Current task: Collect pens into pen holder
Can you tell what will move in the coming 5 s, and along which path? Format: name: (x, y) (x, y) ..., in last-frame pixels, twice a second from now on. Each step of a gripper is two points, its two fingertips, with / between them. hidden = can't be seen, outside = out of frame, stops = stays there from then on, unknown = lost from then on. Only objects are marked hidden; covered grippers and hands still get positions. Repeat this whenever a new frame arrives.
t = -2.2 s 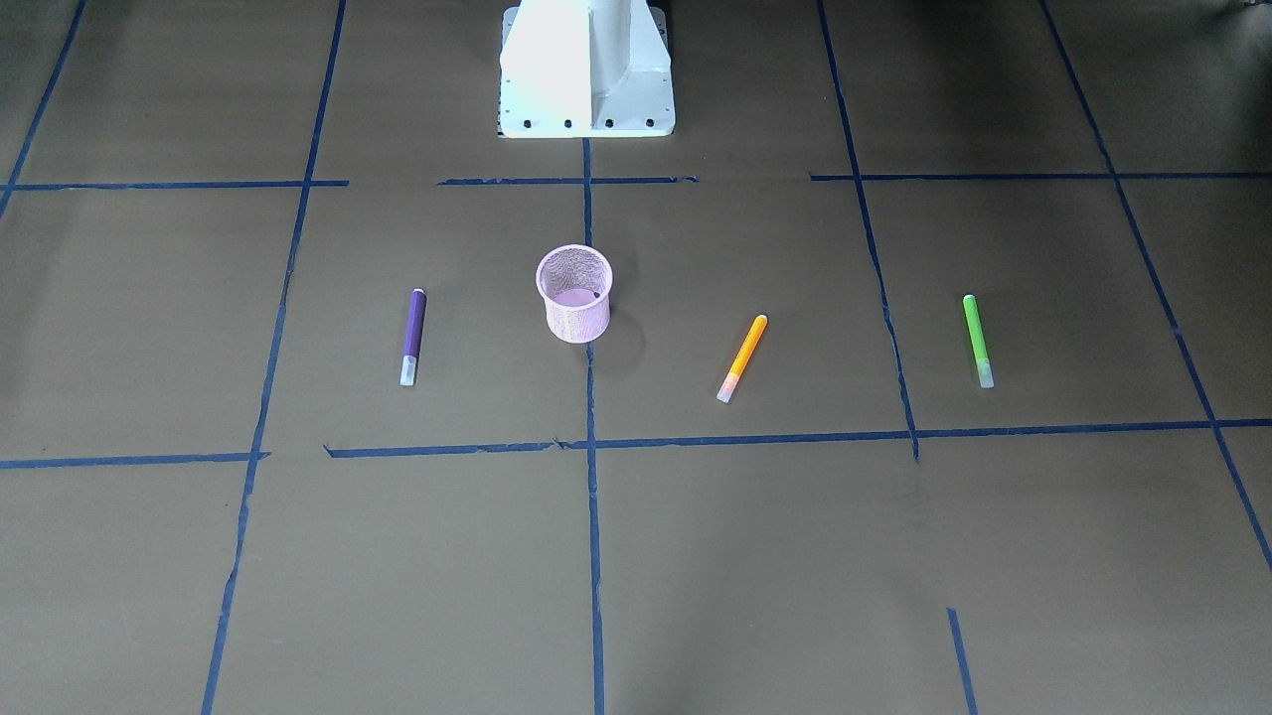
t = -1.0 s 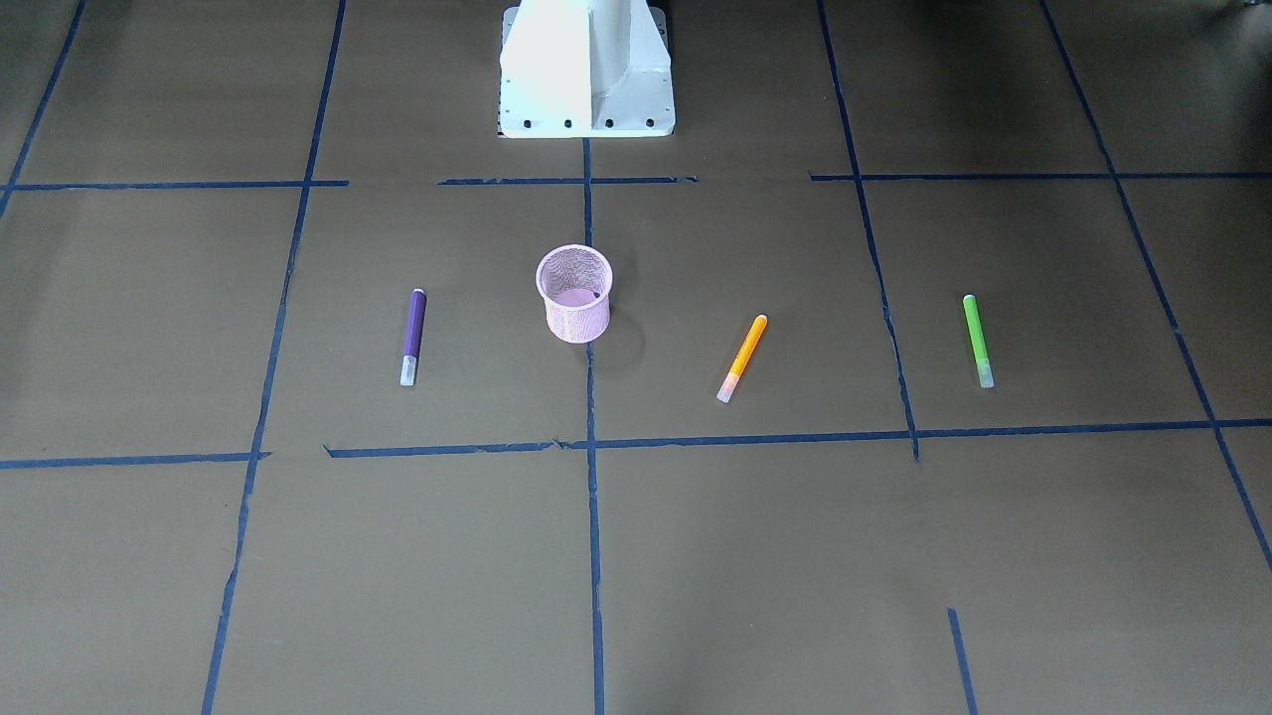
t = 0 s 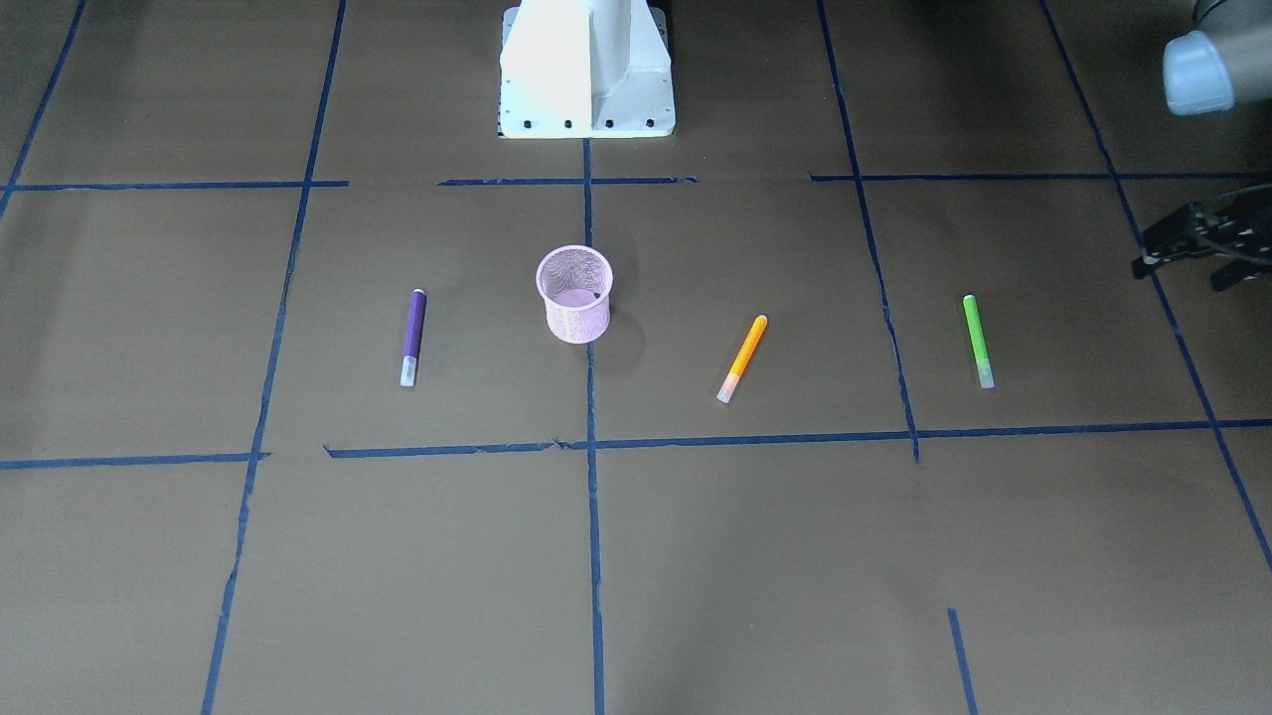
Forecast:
robot's left gripper: (1216, 281)/(1143, 270) (1147, 330)/(1068, 313) (1137, 355)/(1055, 341) (1063, 351)/(987, 345) (1029, 352)/(960, 345) (1020, 360)/(956, 353) (1020, 357)/(959, 352) (1010, 363)/(953, 361) (1013, 367)/(960, 367) (1009, 370)/(966, 369) (996, 371)/(977, 371)

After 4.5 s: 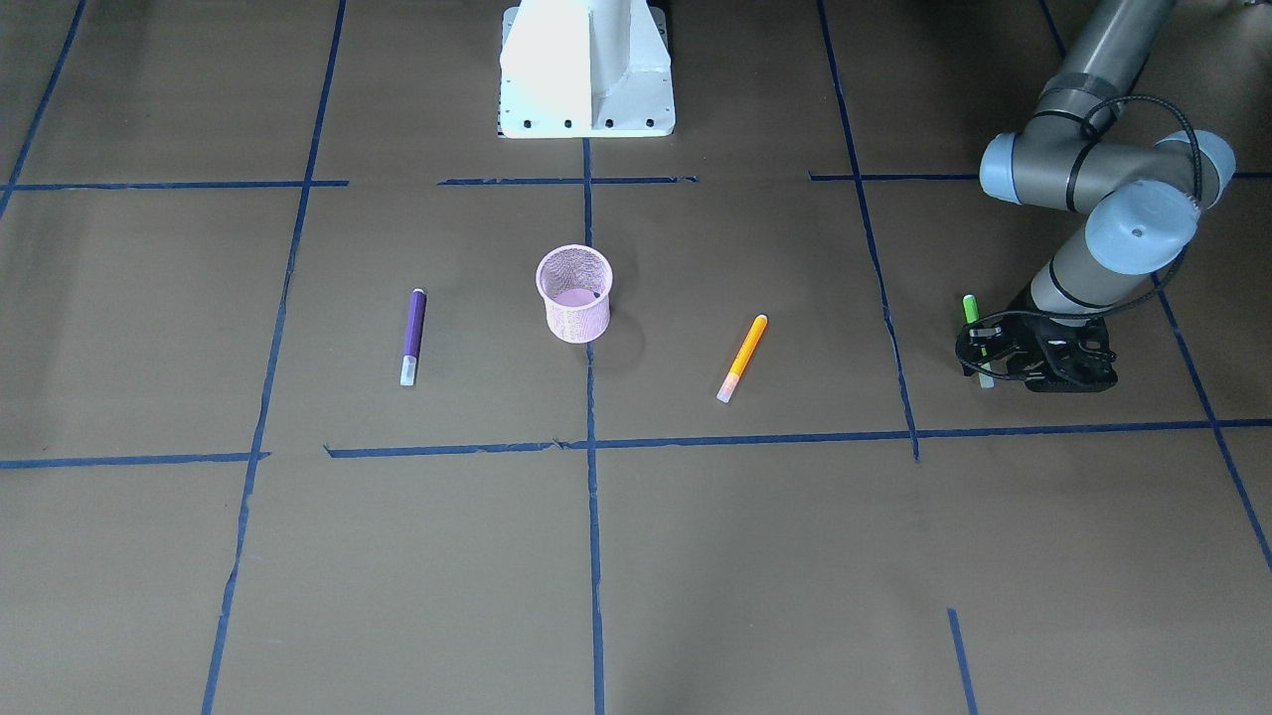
green pen: (978, 340) (979, 340) (973, 321) (942, 284) (870, 227) (774, 229) (678, 231) (609, 239) (598, 262) (588, 284) (580, 297)
robot's left gripper: (1009, 370)/(966, 369) (995, 371)/(977, 371) (984, 355)/(972, 355) (971, 322)/(956, 321) (893, 255)/(877, 251) (749, 191)/(734, 182) (650, 204)/(635, 197) (613, 253)/(599, 245) (601, 277)/(587, 270) (589, 300)/(575, 293) (589, 312)/(575, 306)

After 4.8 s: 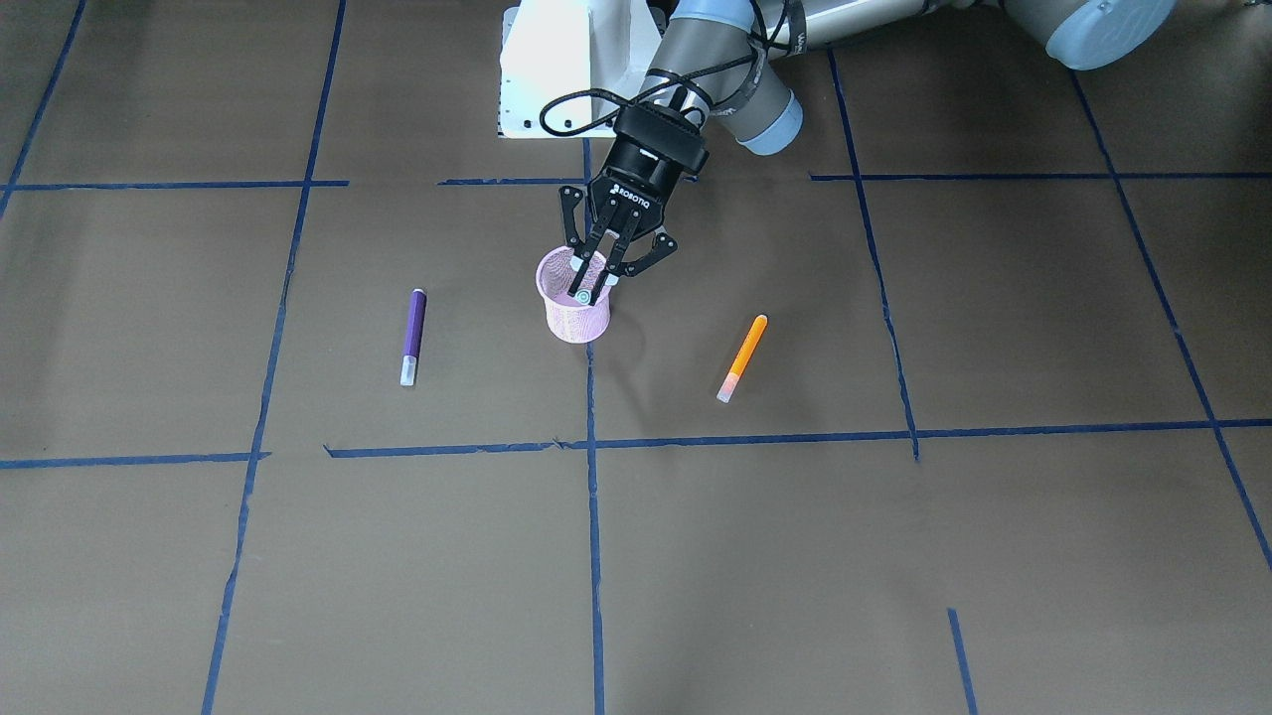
robot's left gripper: (588, 310)/(575, 304) (584, 310)/(569, 303) (600, 307)/(547, 281) (610, 292)/(534, 249) (698, 305)/(612, 260) (811, 326)/(726, 288) (850, 307)/(762, 274) (852, 306)/(764, 273) stops

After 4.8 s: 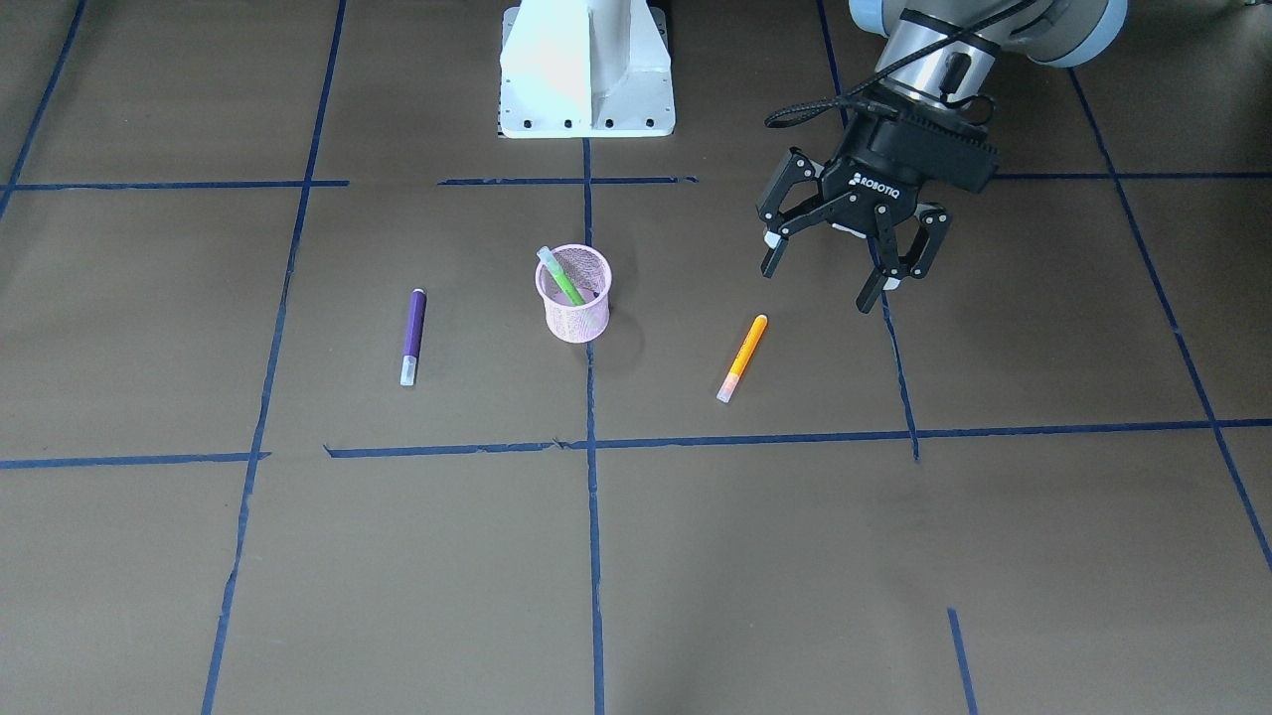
yellow pen: hidden hidden hidden hidden hidden hidden hidden hidden (400, 292) (464, 279) (530, 265)
robot's left gripper: (859, 307)/(771, 275) (860, 307)/(772, 275) (860, 307)/(772, 275) (860, 307)/(773, 275) (863, 313)/(776, 283) (857, 323)/(778, 298) (856, 323)/(781, 302) (851, 335)/(778, 312) (838, 336)/(767, 314) stops
robot's right gripper: outside outside outside outside outside outside outside (185, 344)/(169, 352) (421, 296)/(405, 305) (523, 253)/(508, 262) (571, 269)/(556, 278)

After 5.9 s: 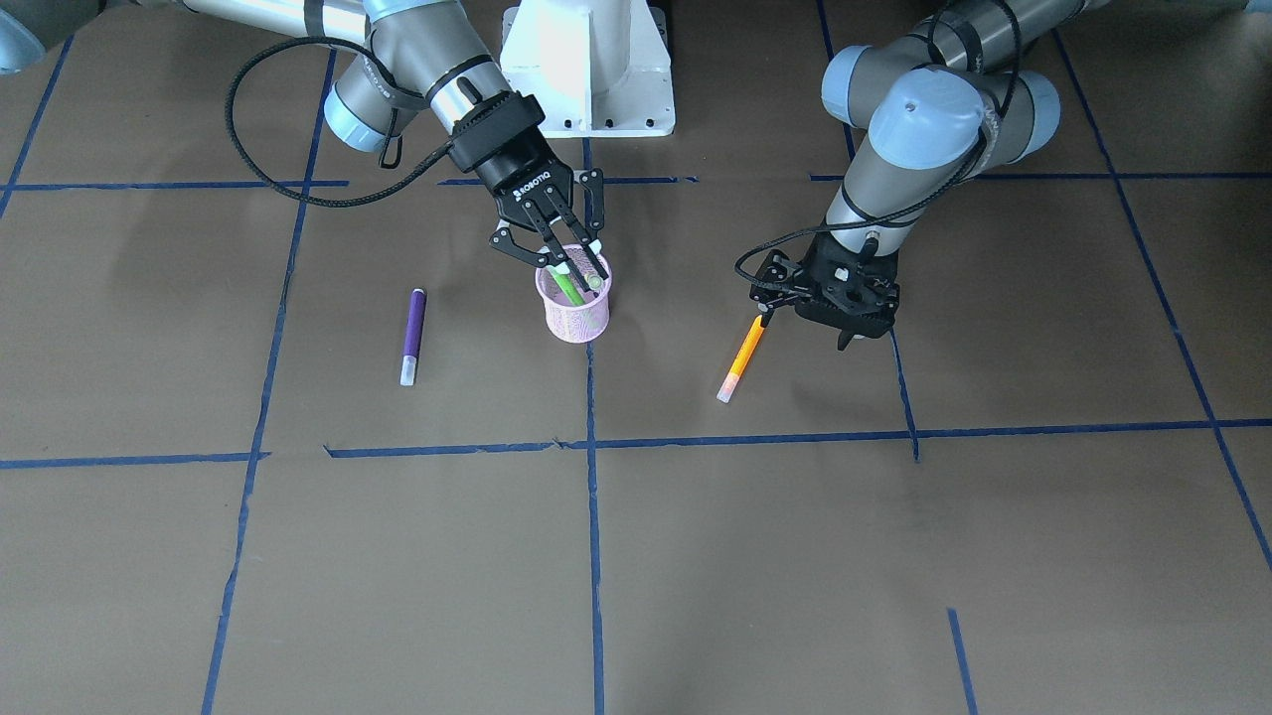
robot's left gripper: (838, 344)/(768, 323) (837, 343)/(767, 323) (835, 343)/(766, 323) (816, 341)/(747, 318) (784, 366)/(717, 344) (775, 389)/(709, 367) (760, 382)/(695, 362) (747, 372)/(684, 353) (752, 376)/(690, 357) (765, 387)/(703, 370) (760, 387)/(708, 374)
robot's right gripper: (606, 282)/(593, 291) (600, 278)/(588, 286) (618, 258)/(570, 289) (622, 236)/(553, 282) (559, 273)/(483, 309) (447, 307)/(367, 326) (422, 318)/(341, 333) stops

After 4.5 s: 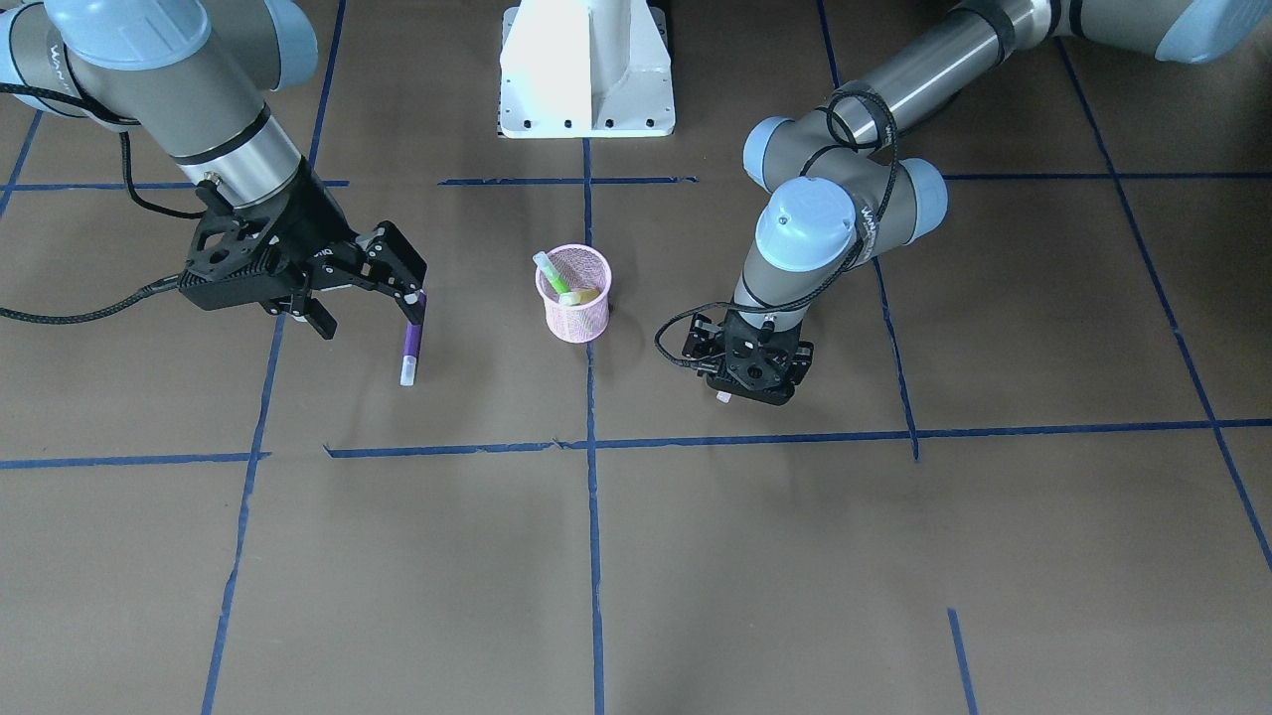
orange pen: (741, 357) (741, 357) (741, 355) (739, 348) (733, 334) (718, 304) (680, 295) (643, 286) (605, 276) (591, 285) (582, 291)
robot's left gripper: (765, 387)/(703, 370) (759, 387)/(708, 374) (747, 387)/(719, 380) (736, 382)/(724, 379) (730, 369)/(717, 364) (711, 331)/(697, 324) (684, 315)/(670, 306) (613, 277)/(600, 266) (608, 298)/(597, 286) (592, 300)/(581, 288) (577, 294)/(567, 284)
robot's right gripper: (418, 320)/(337, 334) (417, 320)/(336, 334) (418, 318)/(336, 333) (418, 318)/(337, 332) (414, 318)/(334, 332) (398, 325)/(319, 335) (373, 327)/(295, 326) stops

